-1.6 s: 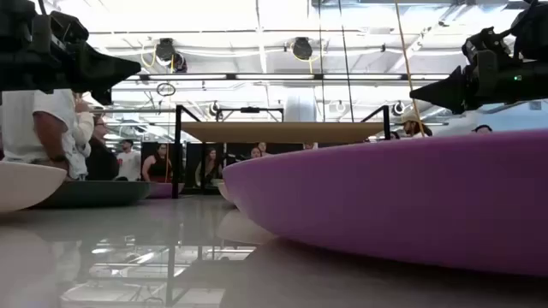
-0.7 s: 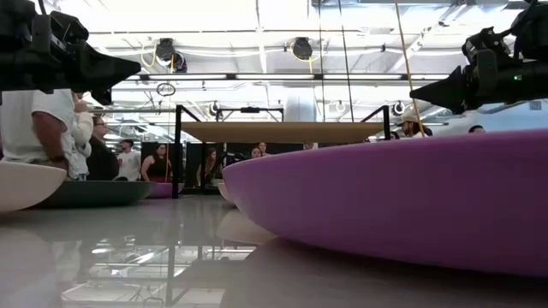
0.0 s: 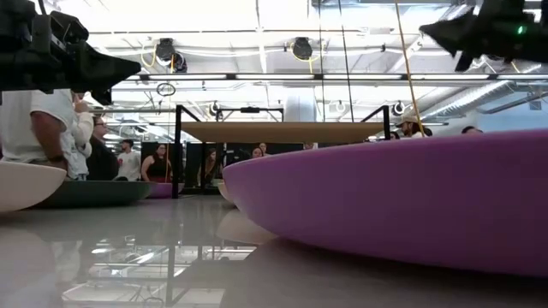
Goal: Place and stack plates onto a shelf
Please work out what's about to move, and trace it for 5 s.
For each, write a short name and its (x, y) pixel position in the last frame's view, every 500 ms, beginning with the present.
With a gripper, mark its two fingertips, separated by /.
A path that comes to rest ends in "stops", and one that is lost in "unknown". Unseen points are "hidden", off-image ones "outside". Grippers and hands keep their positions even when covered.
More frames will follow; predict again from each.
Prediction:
dark green plate: hidden hidden hidden hidden hidden hidden (426, 156) (396, 90) (337, 83) (329, 108) (331, 113)
robot's right gripper: (420, 28)/(420, 28) (400, 64)/(400, 64) (414, 114)/(414, 114) (413, 148)/(413, 148) (420, 174)/(425, 173) (429, 189)/(434, 185) (414, 171)/(415, 171) (385, 74)/(385, 74) (338, 72)/(338, 72) (328, 103)/(328, 103) (322, 95)/(322, 95)

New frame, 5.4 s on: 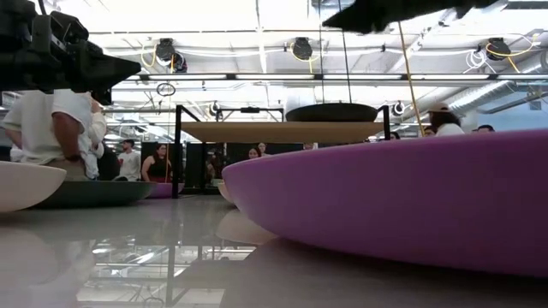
robot's left gripper: (141, 69)/(141, 69) (141, 69)/(141, 69) (141, 69)/(141, 69) (141, 67)/(141, 67) (144, 68)/(144, 68) (165, 64)/(165, 64) (169, 74)/(169, 74) (146, 99)/(146, 98) (142, 117)/(145, 116) (131, 156)/(135, 157) (131, 174)/(137, 177)
robot's right gripper: (325, 24)/(325, 25) outside outside (383, 30)/(381, 32) (391, 25)/(390, 26) (392, 20)/(390, 22) (394, 15)/(393, 17) (394, 17)/(392, 18) (397, 16)/(396, 18) (404, 13)/(403, 15) (404, 14)/(402, 15)

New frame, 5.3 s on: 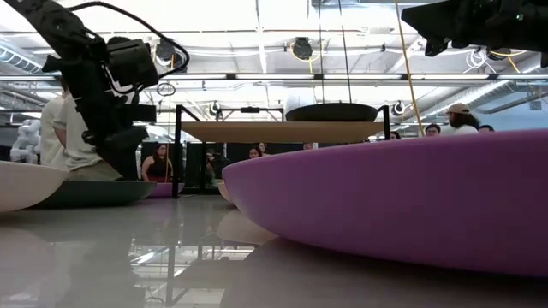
purple plate: (144, 189) (125, 163) (129, 189) (128, 185) (120, 150) (176, 80) (275, 57) (320, 79) (326, 98) (325, 109) (325, 109)
robot's left gripper: (130, 177)/(136, 180) (131, 190)/(137, 194) (141, 183)/(146, 186) (125, 196)/(129, 200) (140, 156)/(140, 157) (186, 68)/(186, 68) (289, 41)/(290, 41) (326, 75)/(326, 76) (327, 75)/(329, 78) (301, 13)/(307, 12) (272, 1)/outside
robot's right gripper: (402, 16)/(401, 17) (402, 17)/(401, 18) (403, 17)/(401, 18) (402, 18)/(401, 20) (402, 19)/(401, 20) (399, 24)/(398, 26) (405, 20)/(405, 21) (415, 16)/(414, 17) (414, 18)/(414, 20) (415, 29)/(414, 31) (407, 67)/(406, 68)

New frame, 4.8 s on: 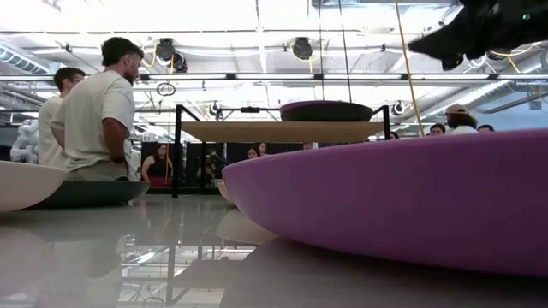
magenta plate: hidden hidden hidden hidden hidden hidden hidden (417, 70) (378, 42) (344, 73) (324, 97)
robot's left gripper: outside (258, 6)/outside (251, 22)/(255, 9) (252, 24)/(257, 12) (252, 25)/(257, 12) (252, 25)/(257, 11) (253, 22)/(257, 8) (252, 13)/outside stops
robot's right gripper: (410, 50)/(409, 51) (421, 94)/(419, 96) (468, 115)/(466, 117) (459, 161)/(450, 167) (478, 155)/(459, 161) (485, 204)/(470, 202) (467, 171)/(466, 171) (445, 39)/(445, 39) outside (341, 78)/(341, 78) (331, 89)/(331, 89)

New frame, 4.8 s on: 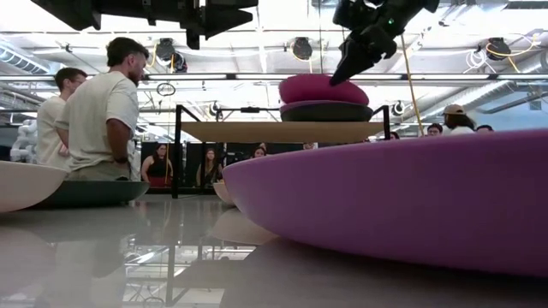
magenta plate: (324, 92) (325, 104) stops
peach plate: (284, 193) (284, 193) (284, 193) (284, 193) hidden hidden (282, 123) (310, 40) (319, 79) (323, 91) (324, 98)
robot's left gripper: (252, 16)/(257, 1) (252, 16)/(257, 2) (252, 55)/(253, 50) (249, 132)/(239, 136) (243, 183)/(230, 195) (243, 198)/(242, 200) (271, 77)/(271, 77) (301, 37)/(301, 37) (314, 84)/(314, 84) (308, 86)/(308, 91) outside
robot's right gripper: (334, 83)/(334, 83) (335, 81)/(333, 81) (379, 18)/(372, 25) (399, 1)/(388, 13) outside/(393, 5) outside/(393, 6) outside outside outside outside outside/(404, 0)

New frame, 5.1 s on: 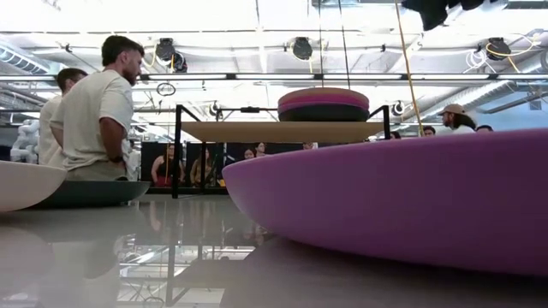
pink plate: hidden hidden hidden hidden hidden hidden hidden hidden (377, 0) (313, 39) (249, 78)
robot's left gripper: outside outside (230, 8)/outside (229, 9)/outside (230, 9)/outside (229, 8)/outside (229, 8)/outside (229, 6)/outside outside outside (206, 9)/outside
robot's right gripper: outside/(403, 7) (445, 56)/(425, 69) (497, 93)/(473, 110) (545, 137)/(516, 153) outside outside outside (546, 119)/(546, 119) outside (288, 27)/(288, 27) (262, 79)/(262, 79)

